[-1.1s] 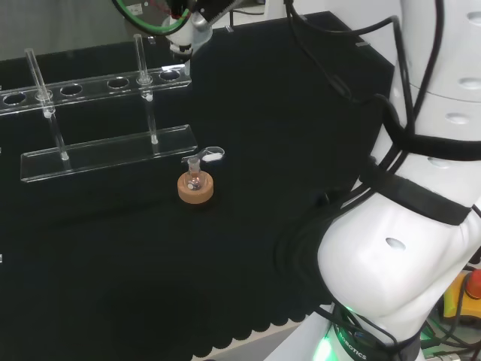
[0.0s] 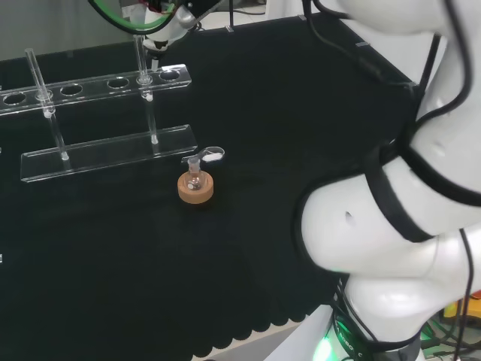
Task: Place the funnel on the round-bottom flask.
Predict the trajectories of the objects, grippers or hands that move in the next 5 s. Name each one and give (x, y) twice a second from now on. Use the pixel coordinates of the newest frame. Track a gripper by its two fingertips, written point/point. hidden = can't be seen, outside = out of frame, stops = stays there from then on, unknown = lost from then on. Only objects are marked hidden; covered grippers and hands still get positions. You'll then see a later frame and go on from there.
robot gripper: (154, 70)/(156, 64) (187, 93)/(186, 86) (197, 113)/(194, 105) (193, 119)/(190, 110) (188, 123)/(185, 114) (185, 122)/(182, 113) (183, 121)/(180, 112) stops

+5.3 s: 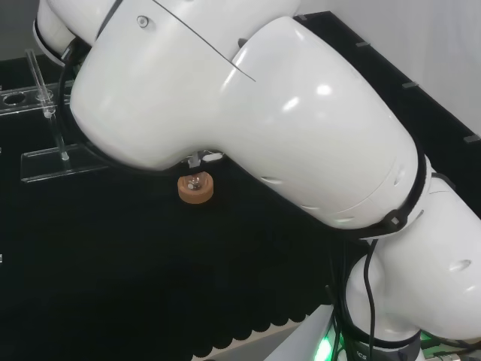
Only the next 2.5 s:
robot gripper: (180, 122)/(177, 113) (180, 124)/(177, 115) (179, 125)/(176, 116) (179, 127)/(176, 118) (179, 130)/(176, 121) (179, 133)/(176, 124)

